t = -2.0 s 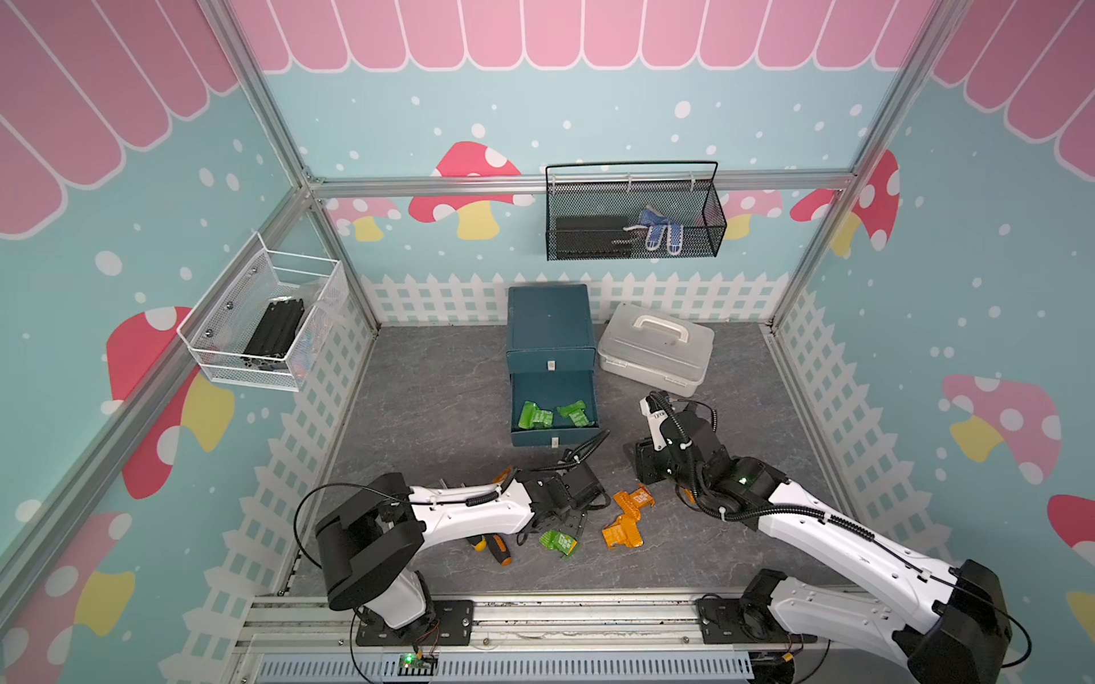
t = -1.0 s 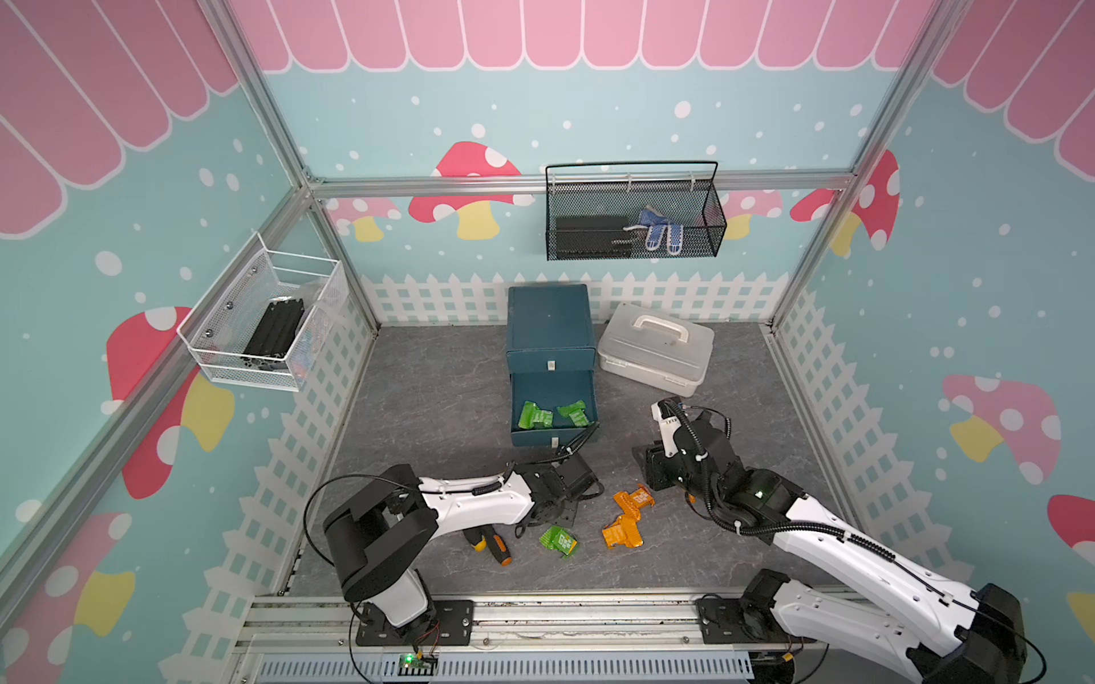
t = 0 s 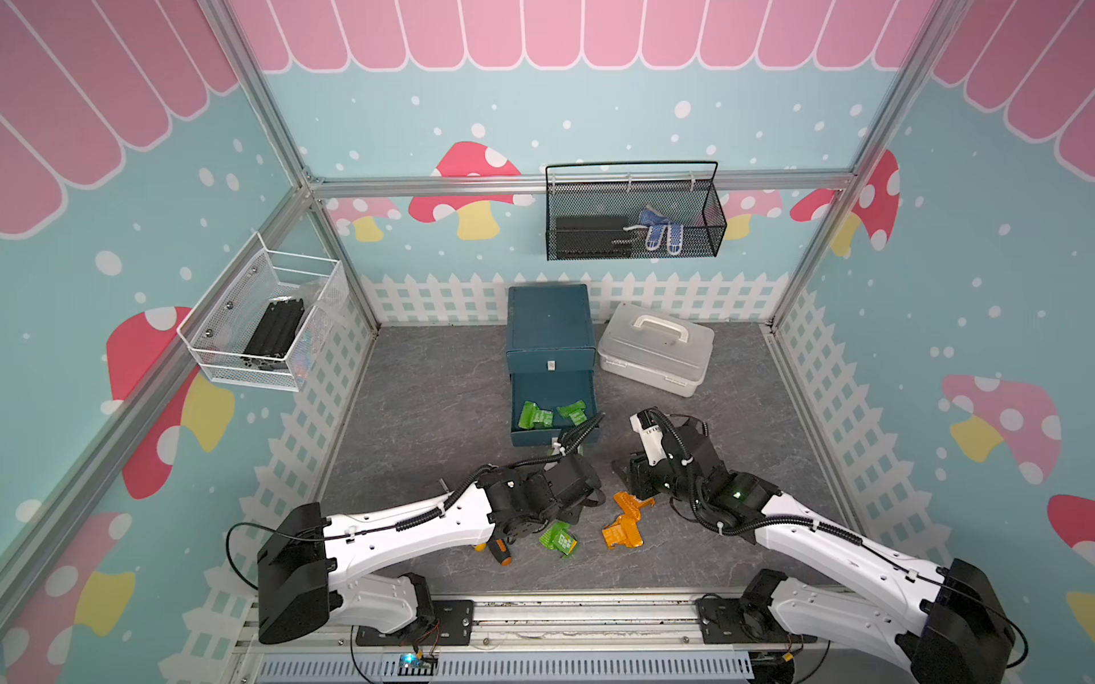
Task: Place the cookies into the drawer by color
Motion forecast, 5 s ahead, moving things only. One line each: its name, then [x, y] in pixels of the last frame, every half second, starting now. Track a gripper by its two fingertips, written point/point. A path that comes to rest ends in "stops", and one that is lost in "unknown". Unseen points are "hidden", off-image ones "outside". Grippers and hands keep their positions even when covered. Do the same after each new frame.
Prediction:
green cookie packet: [558, 540] [558, 540] [558, 540] [558, 540] [558, 540] [558, 540] [558, 540] [561, 538] [569, 505] [578, 425] hidden
robot's left gripper: [558, 482]/[576, 488] [548, 416]/[565, 420] [547, 411]/[564, 415] [549, 412]/[565, 416] [542, 411]/[563, 416] [539, 409]/[563, 415] [531, 404]/[563, 411] [516, 395]/[558, 401] [482, 407]/[525, 405] [491, 431]/[527, 431] [497, 431]/[531, 431]
robot's right gripper: [613, 464]/[630, 458] [590, 470]/[606, 462] [569, 492]/[585, 481] [556, 550]/[576, 527] [560, 561]/[577, 537] [556, 554]/[572, 531] [557, 549]/[568, 532] [560, 545]/[570, 532] [567, 523]/[577, 512] [583, 436]/[596, 430] [553, 400]/[568, 396]

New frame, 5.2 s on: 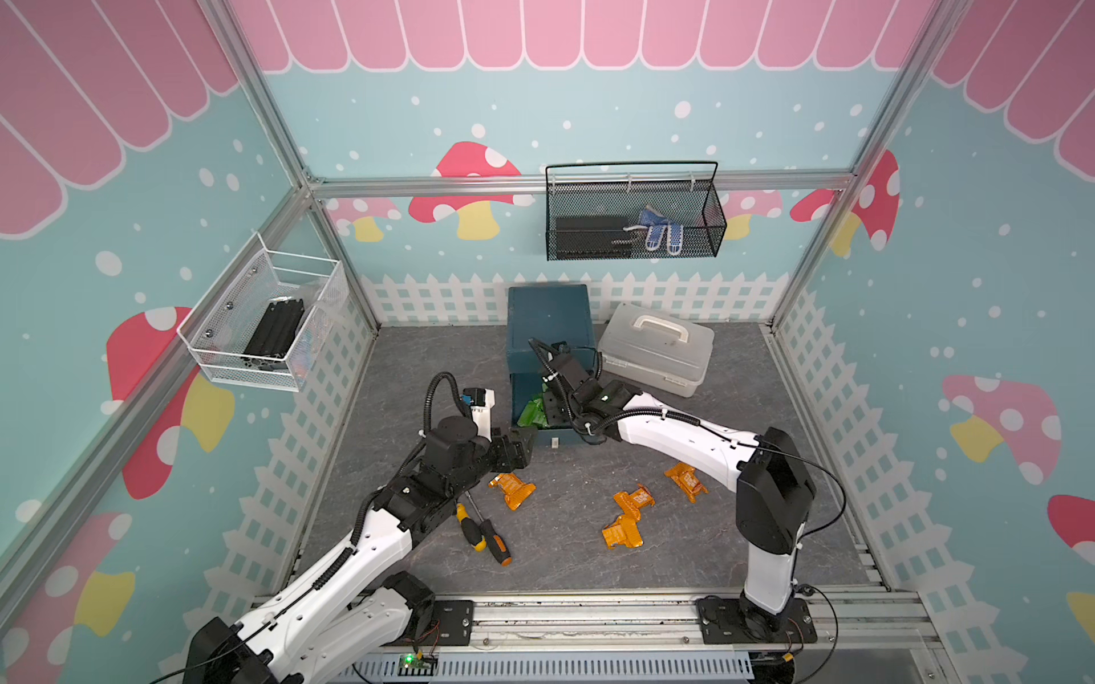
teal drawer: [554, 412] [554, 412] [554, 412] [554, 412] [554, 412] [554, 411] [552, 403] [551, 390] [551, 372] [551, 361] [551, 361]
robot's left gripper: [501, 430]/[535, 431] [499, 430]/[534, 430] [497, 429]/[532, 429] [493, 422]/[529, 420] [487, 343]/[514, 337] [503, 323]/[523, 319] [507, 322]/[519, 319] [506, 322]/[517, 320] [506, 322]/[517, 320] [497, 329]/[514, 325] [488, 370]/[511, 351]
robot's right gripper: [552, 398]/[566, 395] [557, 397]/[571, 395] [552, 400]/[571, 397] [555, 407]/[577, 402] [545, 439]/[561, 427] [544, 473]/[556, 458] [536, 450]/[546, 437] [534, 428]/[544, 416] [534, 397]/[544, 385] [532, 395]/[542, 383] [551, 351]/[587, 326]

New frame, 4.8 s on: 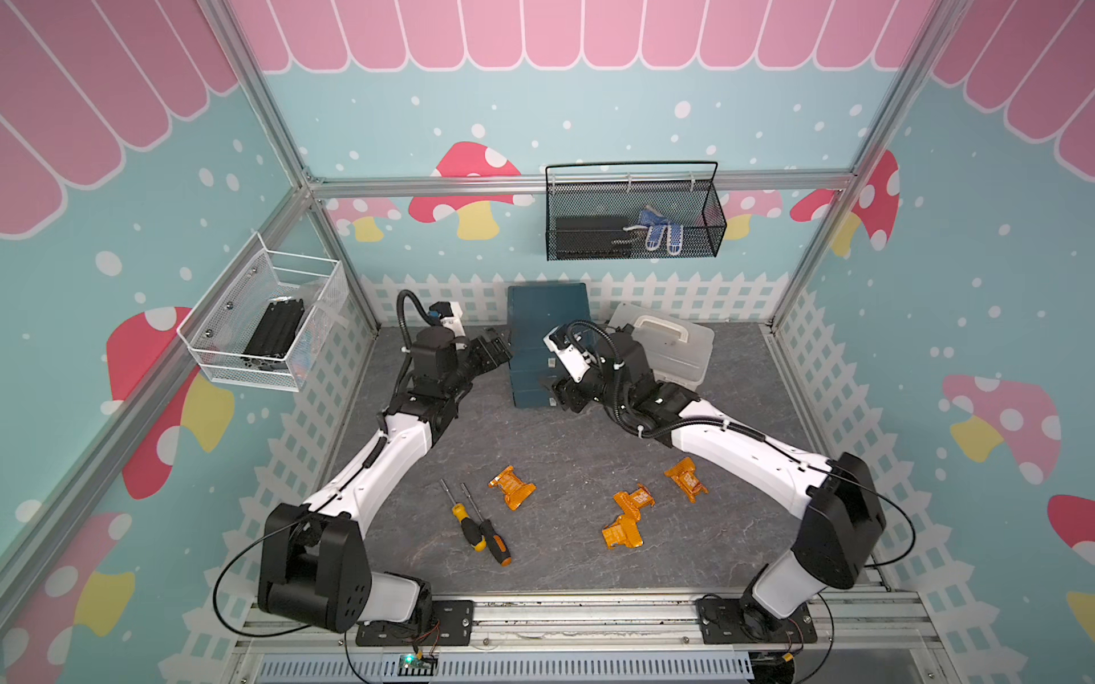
teal drawer: [551, 380] [551, 380] [551, 380] [551, 380] [551, 380] [551, 386] [551, 407] [552, 420] stops
orange cookie packet: [512, 487] [512, 487] [512, 487] [512, 487] [512, 487] [507, 497] [506, 503] [504, 510] hidden hidden hidden
robot's left gripper: [481, 342]/[513, 328] [517, 403]/[537, 385] [530, 421]/[546, 404] [542, 415]/[552, 400] [550, 403]/[554, 397] [551, 405]/[551, 405] [551, 436]/[551, 436] [553, 453]/[553, 452] [550, 459]/[552, 457] [546, 463]/[558, 453] [542, 468]/[557, 458]
robot's right gripper: [540, 380]/[563, 357] [571, 329]/[602, 319] [567, 332]/[591, 326] stops

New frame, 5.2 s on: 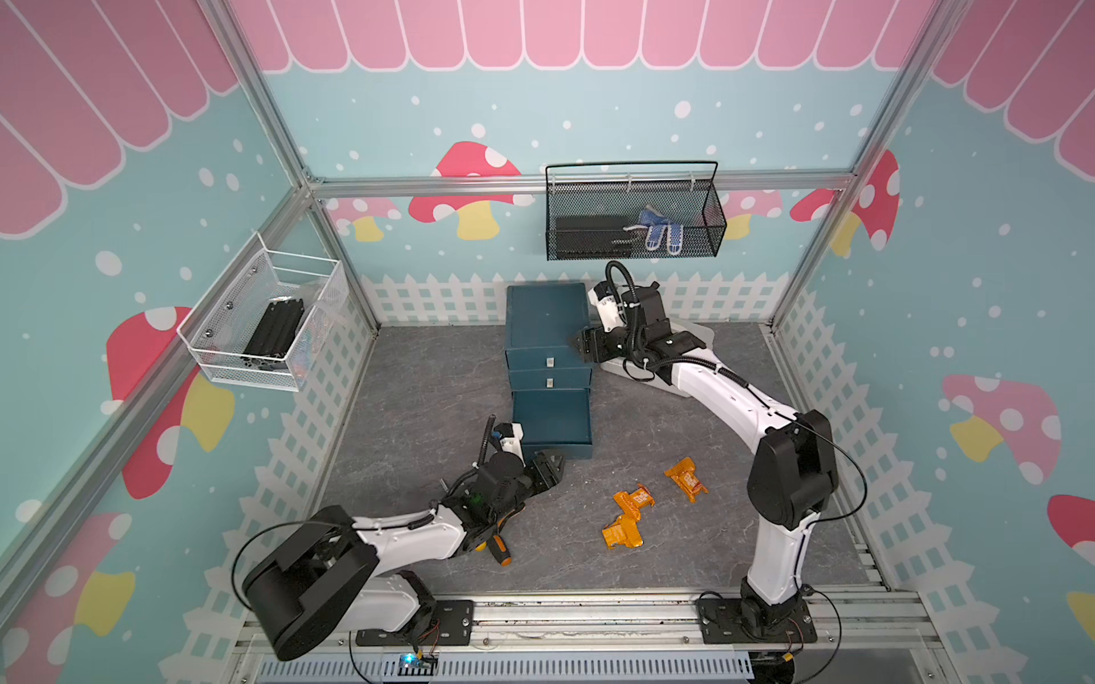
orange cookie packet: hidden hidden [501, 511] hidden [501, 509] [501, 507] [503, 503] [504, 500] [509, 486] [511, 461] [528, 432]
robot's left gripper: [546, 463]/[566, 454] [511, 478]/[543, 468] [488, 506]/[525, 498] [487, 507]/[523, 502] [489, 501]/[524, 494] [486, 498]/[523, 492] [483, 502]/[520, 497] [492, 490]/[520, 487] [495, 490]/[512, 488] [491, 461]/[506, 459] [520, 416]/[535, 415]
robot's right gripper: [569, 341]/[596, 333] [583, 400]/[610, 388] [582, 455]/[609, 440] [582, 455]/[609, 440] [582, 455]/[609, 440] [581, 457]/[609, 442] [581, 458]/[609, 443] [581, 458]/[609, 442] [581, 458]/[610, 442] [573, 457]/[600, 440] [576, 442]/[605, 429]

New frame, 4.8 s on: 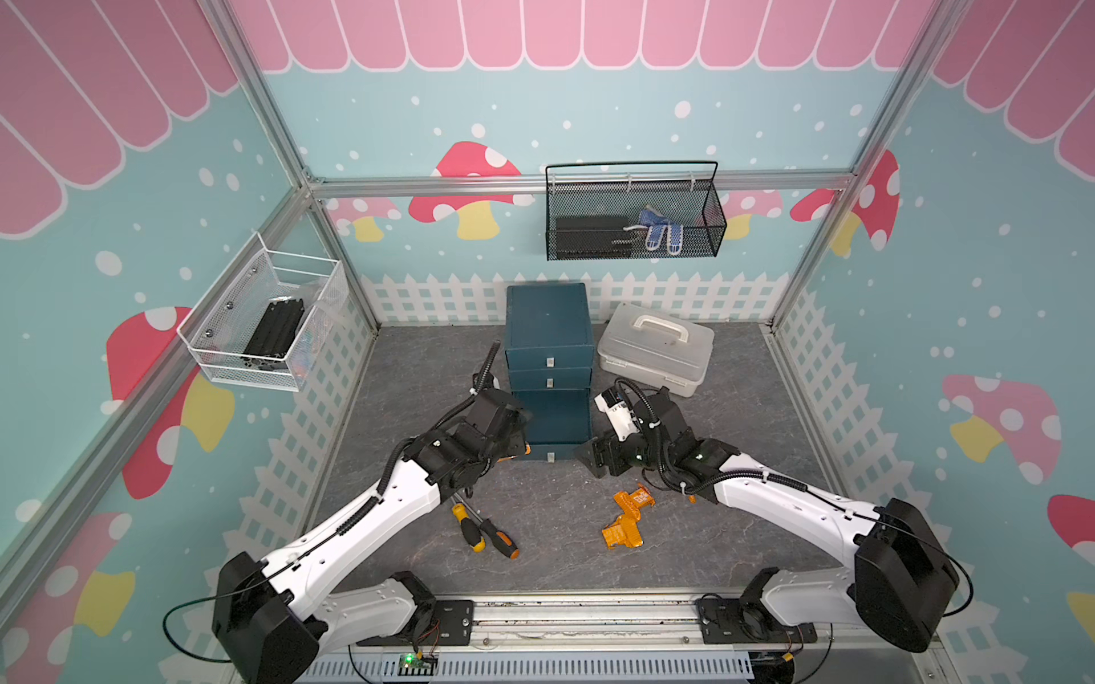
orange cookie packet: [512, 446] [533, 429] [533, 431] [532, 433] hidden hidden hidden hidden [525, 429] stops
orange cookie packet: [686, 479] [686, 479] [686, 479] [686, 479] [686, 479] [686, 479] [685, 477] [667, 455] [617, 427] [568, 422] [565, 425]
robot's left gripper: [501, 427]/[516, 425] [531, 407]/[545, 407] [527, 413]/[541, 414] [523, 419]/[538, 420] [518, 422]/[540, 424] [530, 414]/[560, 417] [519, 424]/[551, 427] [524, 431]/[555, 434] [507, 433]/[536, 432] [498, 455]/[526, 453] [510, 453]/[536, 453]
robot's right gripper: [575, 451]/[604, 436] [587, 433]/[618, 424] [646, 457]/[684, 455] [677, 473]/[718, 475] [670, 484]/[707, 485] [675, 488]/[705, 486] [673, 479]/[696, 478] [676, 474]/[691, 474] [616, 421]/[632, 418] [557, 422]/[571, 420] [559, 419]/[575, 416]

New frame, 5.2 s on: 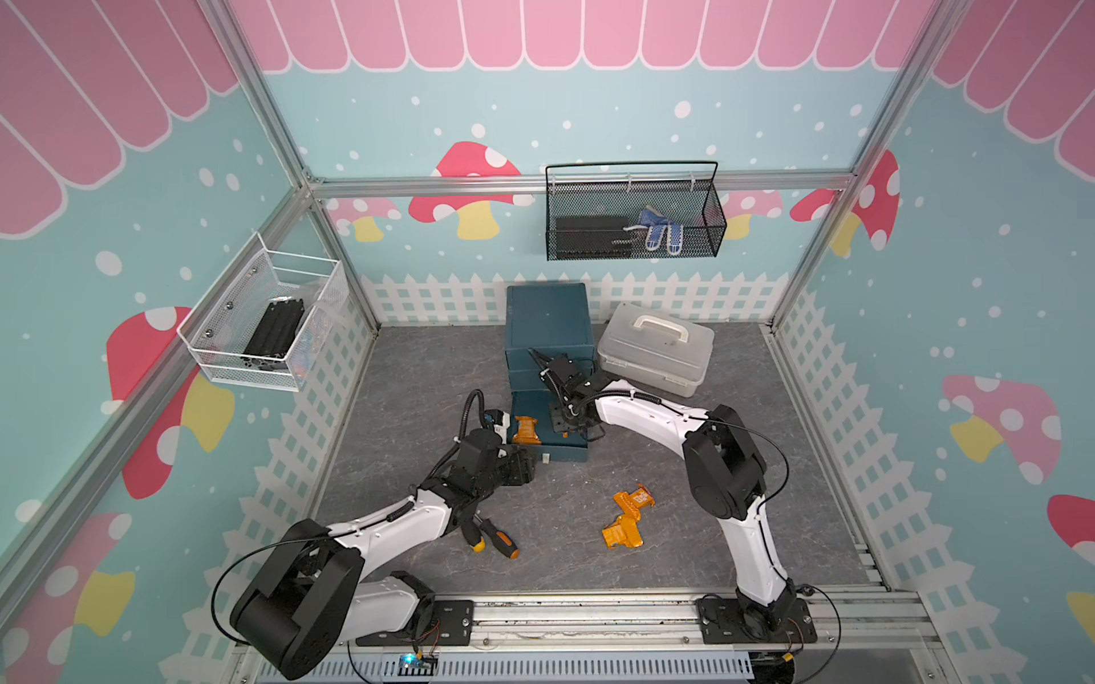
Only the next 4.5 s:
orange cookie packet: [623, 534] [623, 534] [623, 534] [623, 534] [623, 534] [623, 534] [623, 534] [628, 534] [628, 518] [604, 467]
robot's left gripper: [512, 454]/[537, 453] [520, 458]/[546, 460] [513, 454]/[540, 454] [520, 456]/[548, 460] [593, 501]/[614, 524] [615, 514]/[632, 544] [607, 523]/[623, 550] [613, 527]/[624, 546] [608, 515]/[619, 529] [589, 479]/[605, 489]
robot's right gripper: [561, 420]/[577, 417] [566, 431]/[581, 427] [565, 430]/[582, 426] [560, 424]/[584, 419] [605, 443]/[631, 439] [652, 459]/[681, 460] [652, 462]/[680, 463] [653, 462]/[681, 463] [649, 463]/[676, 464] [641, 458]/[667, 458]

